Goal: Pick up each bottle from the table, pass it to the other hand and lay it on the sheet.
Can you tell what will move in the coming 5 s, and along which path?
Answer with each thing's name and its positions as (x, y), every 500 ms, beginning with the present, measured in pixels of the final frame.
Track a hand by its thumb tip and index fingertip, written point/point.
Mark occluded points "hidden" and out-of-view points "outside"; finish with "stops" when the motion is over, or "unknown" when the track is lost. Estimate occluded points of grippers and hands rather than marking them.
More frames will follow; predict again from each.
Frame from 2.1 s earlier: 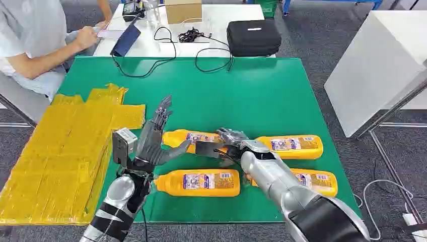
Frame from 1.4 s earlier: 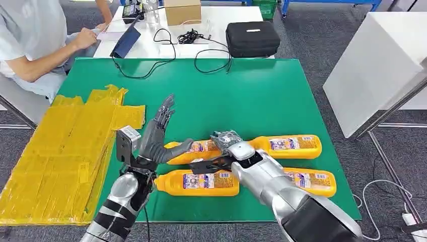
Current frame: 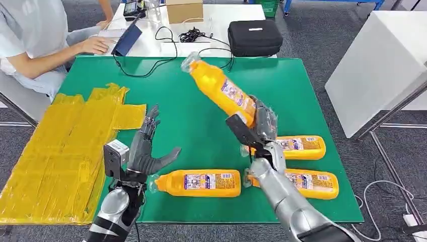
orange detergent bottle: (225, 94) (242, 86) (209, 100) (199, 107) (189, 114) (177, 121) (164, 131) (158, 133) (156, 133) (132, 122) (112, 117)
left robot hand: (180, 148)/(157, 106) (178, 148)/(155, 106) (175, 130)/(158, 85) (178, 135)/(161, 91) (182, 141)/(164, 96) (185, 145)/(173, 92) (181, 146)/(172, 95) (177, 146)/(174, 106) (175, 145)/(167, 117) (155, 125)/(137, 107) (130, 123)/(123, 101)
right robot hand: (235, 126)/(250, 97) (240, 122)/(263, 98) (204, 140)/(229, 114) (201, 145)/(221, 115) (197, 149)/(214, 117) (190, 152)/(200, 118) (178, 159)/(184, 126) (174, 162)/(181, 131) (173, 162)/(180, 131) (175, 167)/(189, 119) (189, 167)/(206, 115)

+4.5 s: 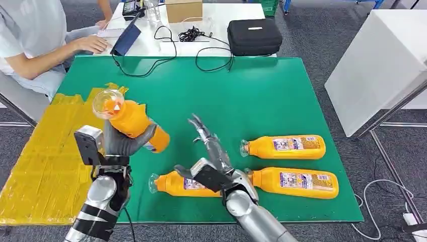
orange detergent bottle: (132, 122) (112, 117) (93, 113) (91, 126) (109, 130) (111, 133) stops
orange detergent bottle: (197, 183) (197, 183) (197, 183) (197, 183) (197, 183) (197, 183) (195, 178) (193, 173) (192, 168) (194, 161) (204, 149)
left robot hand: (155, 125)/(137, 107) (130, 123)/(123, 101) (105, 122)/(109, 96) (100, 136)/(108, 109) (125, 138)/(121, 113) (141, 114)/(126, 89) (142, 110)/(121, 77) (142, 106)/(116, 66) (145, 107)/(116, 62) (150, 116)/(122, 71) (156, 128)/(133, 84)
right robot hand: (175, 167)/(189, 119) (189, 167)/(206, 115) (202, 166)/(223, 111) (199, 169)/(216, 114) (197, 178)/(195, 130) (196, 182)/(197, 144) (198, 183)/(198, 148) (200, 184)/(200, 151) (203, 183)/(203, 152) (206, 180)/(208, 149) (215, 171)/(222, 141)
human hand on the left: (97, 37)/(109, 43) (98, 37)/(113, 40) (99, 37)/(116, 37) (99, 37)/(113, 38) stops

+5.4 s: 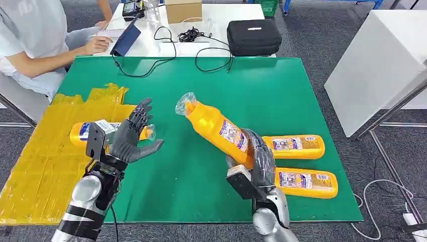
orange detergent bottle: (220, 132) (213, 124) (196, 124) (171, 134) (157, 138) (152, 137) (144, 130) (134, 121) (123, 112) (106, 107) (90, 103)
left robot hand: (162, 141)/(149, 99) (165, 150)/(165, 109) (169, 150)/(167, 109) (167, 146)/(168, 104) (164, 145)/(167, 101) (161, 141)/(164, 102) (155, 135)/(153, 100) (147, 130)/(137, 95) (139, 124)/(121, 90) (119, 120)/(117, 90) (99, 115)/(113, 89)
right robot hand: (228, 158)/(242, 130) (222, 151)/(238, 123) (206, 151)/(220, 120) (185, 160)/(195, 127) (172, 165)/(179, 131) (167, 166)/(174, 132) (166, 169)/(174, 131) (166, 175)/(177, 131) (165, 181)/(179, 130) (175, 176)/(191, 124) (185, 171)/(204, 118)
human hand on the left: (98, 37)/(112, 40) (97, 36)/(110, 39) (96, 28)/(103, 33) (96, 28)/(102, 34) (97, 28)/(104, 32) (98, 29)/(106, 32) (98, 30)/(107, 33) (98, 30)/(108, 32) (98, 31)/(109, 31) (98, 32)/(111, 34) (99, 34)/(112, 37)

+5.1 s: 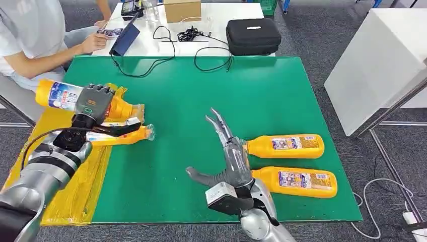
orange detergent bottle: (111, 133) (111, 133) (111, 133) (111, 133) (111, 133) (111, 133) (109, 132) (85, 119) (70, 70) (79, 52) (78, 51)
orange detergent bottle: (87, 102) (108, 88) (129, 74) (148, 62) (145, 57) (102, 60) stops
orange detergent bottle: (285, 147) (285, 147) (285, 147) (285, 147) (285, 147) (285, 147) (284, 147) (282, 147) (271, 140) (259, 130) (250, 118)
left robot hand: (95, 114)/(112, 89) (111, 118)/(118, 90) (126, 121)/(124, 91) (140, 124)/(127, 91) (145, 125)/(122, 87) (143, 126)/(118, 90) (143, 127)/(119, 90) (147, 125)/(123, 88) (154, 128)/(130, 90) (161, 136)/(142, 96) (173, 146)/(161, 102)
right robot hand: (187, 170)/(206, 117) (191, 166)/(210, 115) (196, 163)/(213, 114) (212, 159)/(226, 113) (266, 152)/(271, 117) (284, 149)/(289, 119) (288, 153)/(293, 124) (291, 158)/(295, 132) (278, 155)/(286, 132) (263, 150)/(276, 126) (252, 144)/(269, 117)
human hand on the left: (99, 34)/(112, 37) (94, 32)/(105, 36) (89, 30)/(97, 34) (98, 32)/(104, 39) (138, 49)/(146, 66) (101, 84)/(107, 95) (80, 127)/(76, 149) (76, 98)/(69, 113) (66, 70)/(74, 88) (71, 50)/(79, 59) (57, 23)/(58, 26)

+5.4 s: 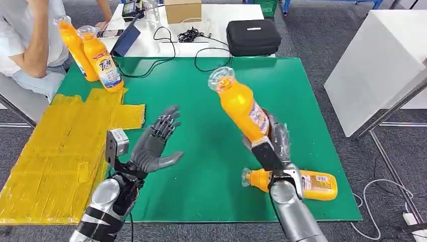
orange detergent bottle: (242, 108) (198, 105) (182, 110) (152, 131) (149, 132) (147, 133) (140, 129) (123, 121) (105, 113) (106, 125) (107, 137)
left robot hand: (182, 154)/(177, 106) (188, 157)/(185, 112) (181, 153)/(175, 109) (176, 147)/(170, 104) (173, 146)/(167, 115) (172, 145)/(165, 121) (161, 140)/(156, 117) (132, 131)/(133, 107) (104, 122)/(111, 98) (106, 134)/(112, 110) (109, 146)/(114, 123)
right robot hand: (243, 138)/(263, 110) (203, 138)/(221, 105) (187, 142)/(202, 109) (169, 159)/(174, 124) (166, 159)/(170, 125) (165, 160)/(169, 126) (172, 161)/(179, 124) (188, 164)/(204, 119) (204, 166)/(228, 114) (204, 163)/(229, 113) (205, 161)/(229, 111)
human hand on the left: (45, 1)/(41, 0) (48, 3)/(42, 0) (47, 3)/(40, 0) (52, 5)/(48, 4) (82, 17)/(88, 22) (82, 15)/(88, 20) (56, 1)/(50, 0) (54, 1)/(49, 0) (53, 1)/(48, 0) outside outside

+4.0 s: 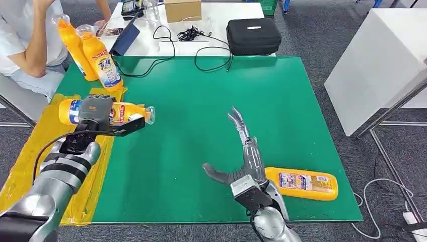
orange detergent bottle: (105, 113) (106, 125) (107, 137) (108, 120) (110, 104) (111, 110) (110, 110) (58, 88) (50, 76) (56, 70) (56, 70)
orange detergent bottle: (293, 183) (293, 183) (293, 183) (293, 183) (293, 183) (293, 183) (307, 175) (311, 172) (311, 170) (304, 163) (273, 138)
left robot hand: (104, 122)/(111, 98) (106, 134)/(112, 110) (109, 146)/(114, 123) (128, 123)/(113, 99) (128, 112)/(104, 79) (126, 120)/(101, 85) (131, 123)/(106, 88) (135, 127)/(111, 93) (137, 128)/(113, 95) (140, 130)/(116, 97) (149, 134)/(129, 98)
right robot hand: (204, 166)/(228, 114) (204, 163)/(229, 113) (205, 161)/(229, 111) (205, 162)/(229, 112) (209, 163)/(234, 116) (246, 187)/(252, 153) (288, 183)/(293, 152) (301, 182)/(306, 150) (305, 182)/(308, 152) (301, 178)/(303, 151) (271, 155)/(281, 130)
human hand on the left: (53, 1)/(48, 0) outside outside outside outside outside (95, 88)/(93, 102) (61, 80)/(70, 102) (50, 61)/(60, 78) (48, 45)/(55, 53) outside

